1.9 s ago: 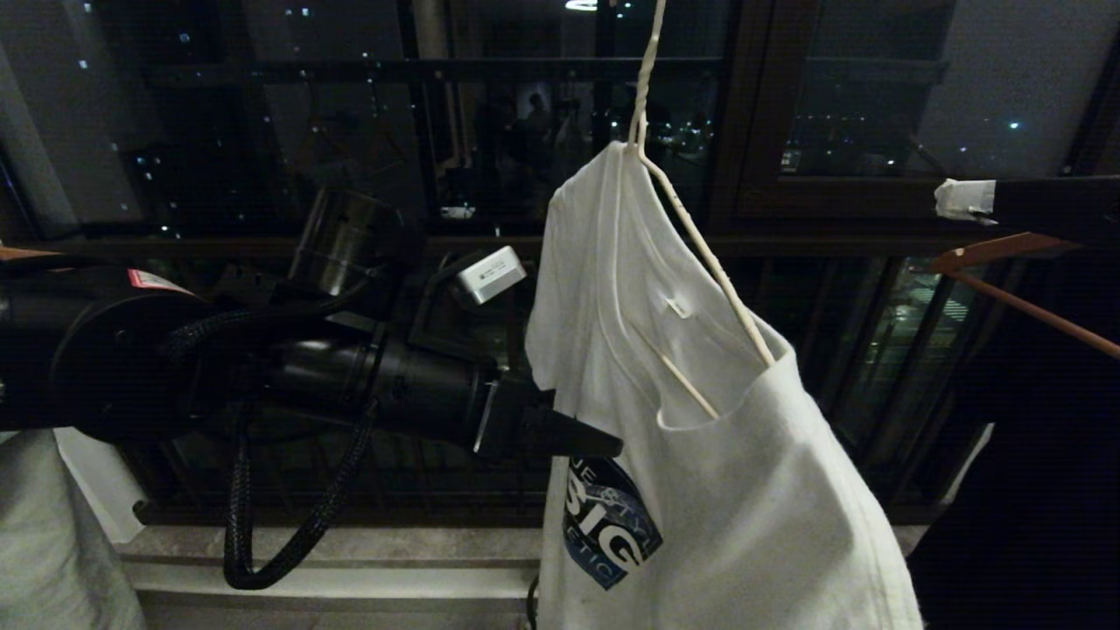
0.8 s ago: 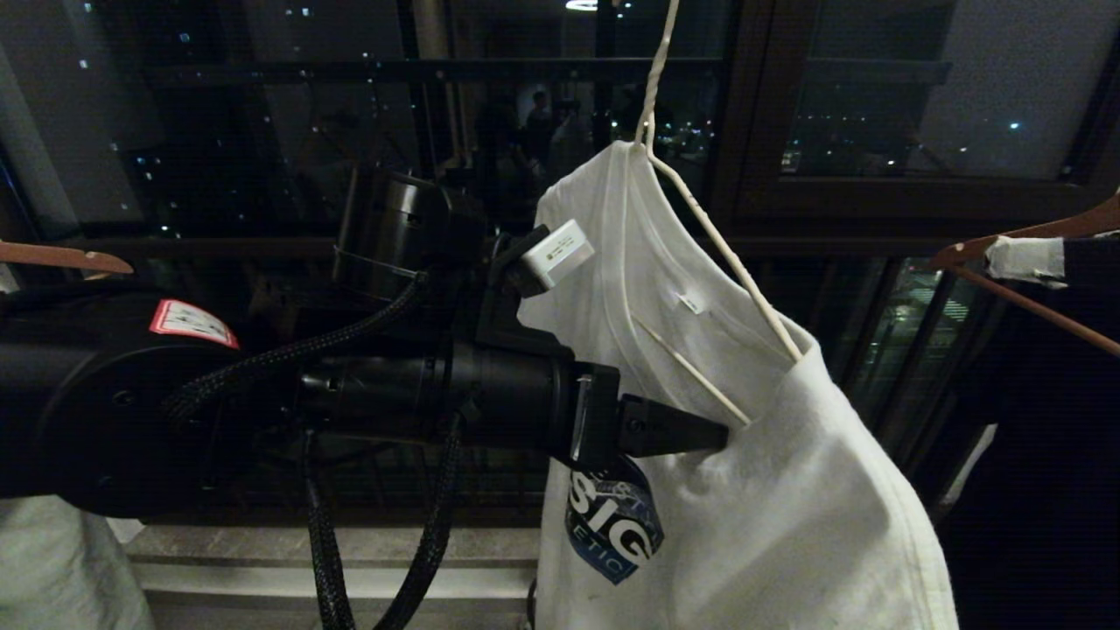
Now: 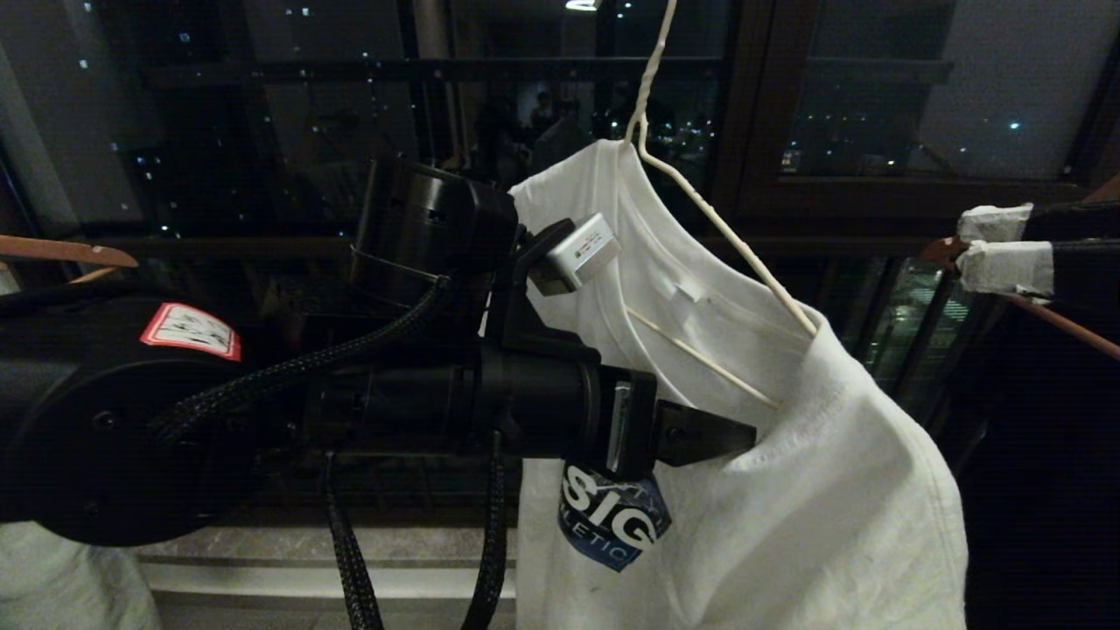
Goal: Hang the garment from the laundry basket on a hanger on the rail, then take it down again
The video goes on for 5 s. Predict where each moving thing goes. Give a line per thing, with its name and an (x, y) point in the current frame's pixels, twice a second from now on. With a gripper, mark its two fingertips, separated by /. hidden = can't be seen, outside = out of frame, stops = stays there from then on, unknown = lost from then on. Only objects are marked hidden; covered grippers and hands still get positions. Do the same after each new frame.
white printed T-shirt: (711, 437) (701, 437) (709, 434) (706, 431) (694, 425) (692, 421) (686, 424) stops
cream wire hanger: (686, 263) (676, 259) (683, 259) (685, 258) (681, 252) (683, 248) (675, 253) (665, 258) stops
robot's left gripper: (639, 397)/(754, 427) (633, 376)/(754, 405) (564, 330)/(686, 343) (447, 271)/(556, 264) (399, 249)/(502, 245) (364, 229)/(463, 222) (336, 227)/(433, 218) (339, 244)/(433, 238) (360, 263)/(447, 259) (422, 267)/(507, 256) (456, 279)/(557, 274)
robot's right gripper: (971, 252)/(969, 224) (851, 241)/(879, 189) (768, 219)/(812, 163) (691, 205)/(750, 152) (618, 138)/(688, 99) (557, 102)/(638, 75) (565, 94)/(602, 85) (576, 86)/(580, 86) stops

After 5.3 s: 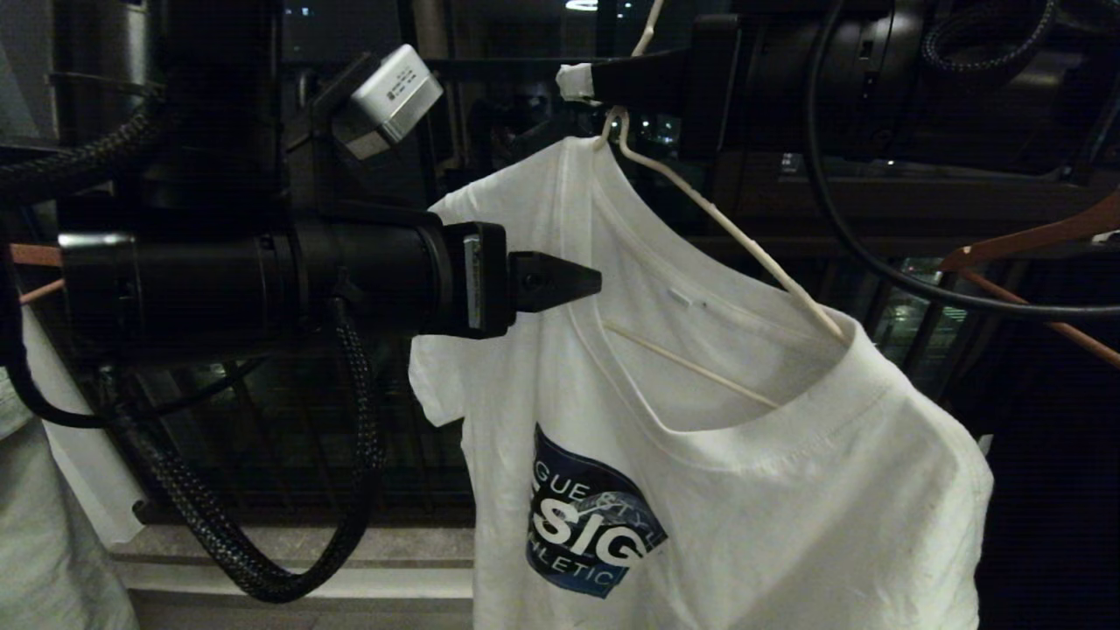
white printed T-shirt: (683, 423) (685, 422) (688, 420) (681, 418) (660, 412) (641, 406) (644, 408) (651, 414) (659, 422) (671, 426) (682, 423)
cream wire hanger: (667, 254) (668, 251) (670, 248) (668, 245) (658, 240) (647, 235) (647, 235) (651, 237) stops
robot's left gripper: (488, 274)/(595, 271) (479, 253)/(590, 249) (472, 255)/(583, 252) (493, 226)/(544, 221) (481, 154)/(485, 153) (460, 130)/(464, 129) (439, 131)/(442, 130) (463, 143)/(467, 142) (477, 153)/(480, 151) (419, 199)/(484, 186) (394, 174)/(454, 160)
robot's right gripper: (575, 77)/(579, 76) (575, 76)/(580, 76) (581, 71)/(585, 70) (583, 76)/(588, 75) (586, 76)/(591, 76) (594, 78)/(598, 77) (597, 76)/(601, 76) (596, 80)/(600, 79) (595, 85)/(600, 84) (593, 89)/(597, 88) (591, 93)/(595, 92)

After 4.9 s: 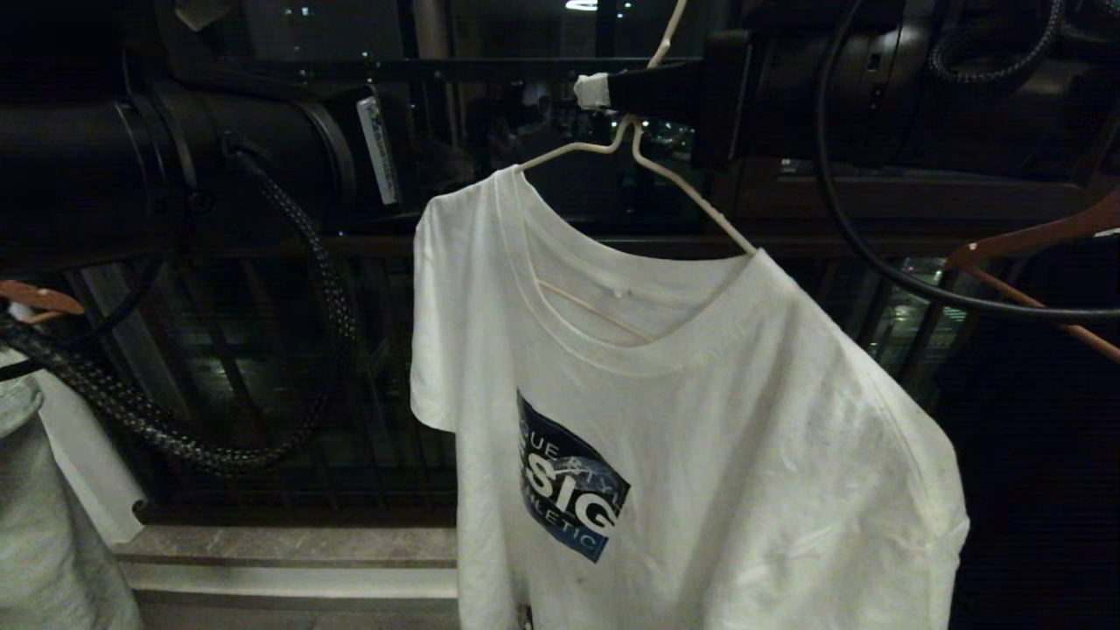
white printed T-shirt: (675, 423) (699, 423) (723, 423) (729, 422) (712, 420) (724, 420) (714, 420) (694, 420) (712, 422) stops
cream wire hanger: (655, 238) (665, 237) (676, 237) (679, 235) (672, 231) (677, 229) (669, 229) (657, 229) (667, 233) stops
robot's left gripper: (390, 179)/(466, 161) (419, 172)/(423, 171) (424, 184)/(429, 183) (437, 230)/(442, 230) (412, 311)/(416, 311) (321, 319)/(324, 318) (300, 288)/(304, 288) (316, 315)/(320, 315) (327, 317)/(331, 317) stops
robot's right gripper: (591, 93)/(595, 92) (582, 107)/(600, 101) (595, 142)/(647, 122) (797, 125)/(834, 101) (1043, 151)/(1043, 150) (1110, 220)/(1110, 220) outside outside outside (1073, 321)/(1074, 321) (1052, 340)/(1053, 340)

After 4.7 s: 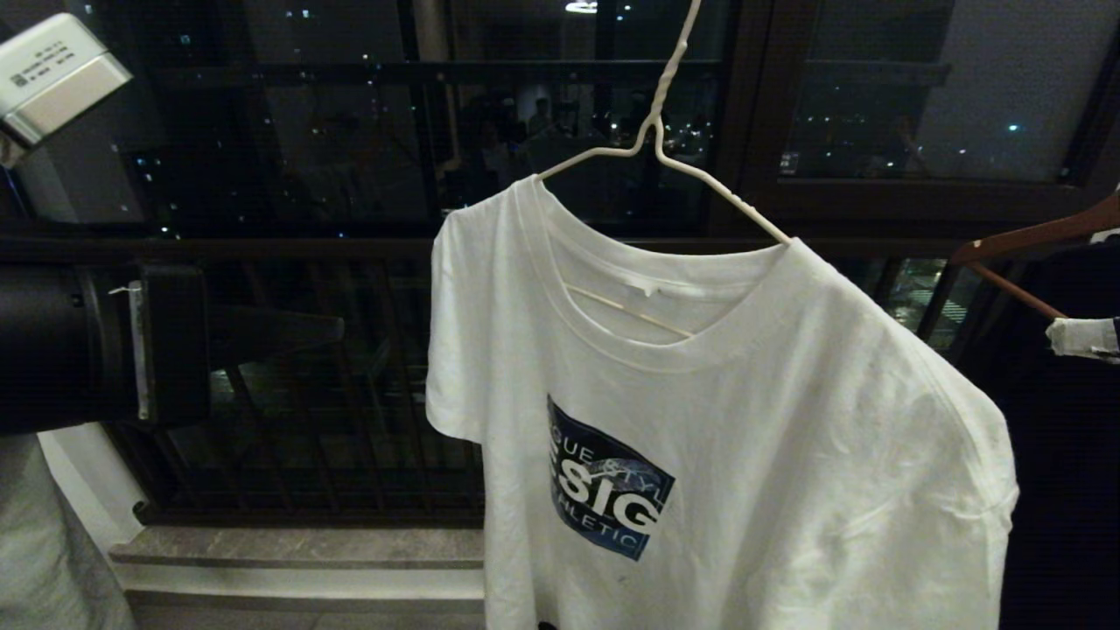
robot's left gripper: (330, 318)/(334, 318) (333, 320)/(337, 320) (338, 322)/(342, 322) (345, 327)/(349, 327) (347, 327)/(351, 328) (347, 327)/(351, 327) (350, 329)/(354, 329) (366, 339)/(370, 339) (375, 345)/(379, 345) stops
robot's right gripper: (1060, 331)/(1061, 331) (1046, 346)/(1046, 346) (1038, 366)/(1039, 366) (1047, 403)/(1047, 403) (1057, 431)/(1058, 430) (1070, 439)/(1071, 438) (1085, 447)/(1085, 446) outside (1117, 441)/(1116, 441) (1097, 283)/(1096, 284) (1026, 231)/(1025, 231)

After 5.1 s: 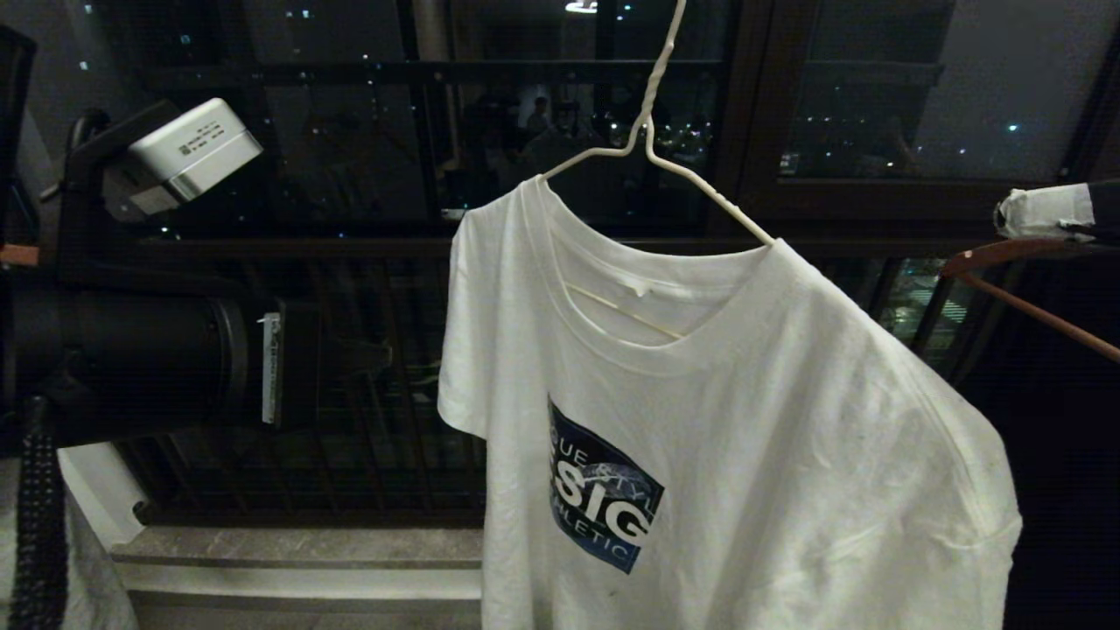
white printed T-shirt: (723, 423) (721, 423) (719, 423) (712, 421) (715, 422) (730, 423) (755, 423) (772, 418) (778, 410) (791, 410) (791, 469)
cream wire hanger: (670, 236) (671, 236) (669, 235) (665, 233) (667, 233) (675, 234) (692, 232) (712, 216) (736, 199) (771, 188) (779, 275)
robot's left gripper: (382, 347)/(386, 348) (380, 346)/(384, 346) (373, 341)/(376, 341) (362, 331)/(366, 331) (356, 327)/(360, 326) (350, 323)/(354, 323) (350, 322)/(354, 322) (349, 322)/(353, 321) (349, 320)/(353, 319) (349, 320)/(353, 320) (365, 332)/(369, 332)
robot's right gripper: (1008, 210)/(1007, 210) (866, 137)/(867, 138) (725, 108)/(741, 116) (612, 75)/(686, 87) (563, 87)/(658, 98) (593, 108)/(630, 111) (614, 100)/(621, 100) (630, 81)/(637, 83) (641, 42)/(649, 44) (671, 17)/(679, 20) (684, 170)/(691, 170)

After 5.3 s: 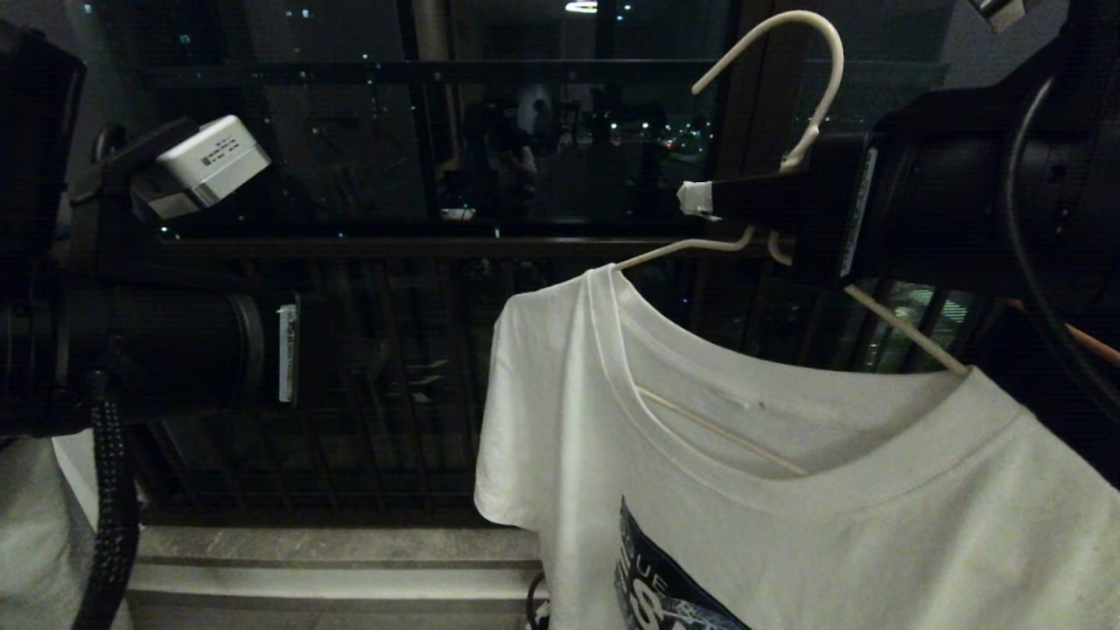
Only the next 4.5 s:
white printed T-shirt: (791, 500) (781, 517) (770, 506) (731, 490) (697, 499) (671, 511) (662, 512) (659, 515) (637, 527) (631, 530)
cream wire hanger: (784, 322) (768, 354) (751, 339) (718, 330) (681, 348) (653, 363) (645, 365) (640, 367) (624, 382) (619, 384)
robot's left gripper: (373, 343)/(377, 343) (374, 346)/(378, 346) (381, 353)/(385, 353) (400, 373)/(404, 374) (455, 402)/(459, 402) (477, 376)/(481, 376) (487, 385)/(491, 384) (473, 399)/(525, 394) (454, 391)/(537, 384) (434, 397)/(528, 395)
robot's right gripper: (694, 196)/(701, 196) (705, 263)/(711, 262) (699, 249)/(703, 248) (676, 246)/(680, 246) (637, 269)/(641, 268) (610, 281)/(615, 281) (606, 279)/(610, 279) (599, 284)/(604, 284) (573, 299)/(578, 298) (570, 299)/(575, 299)

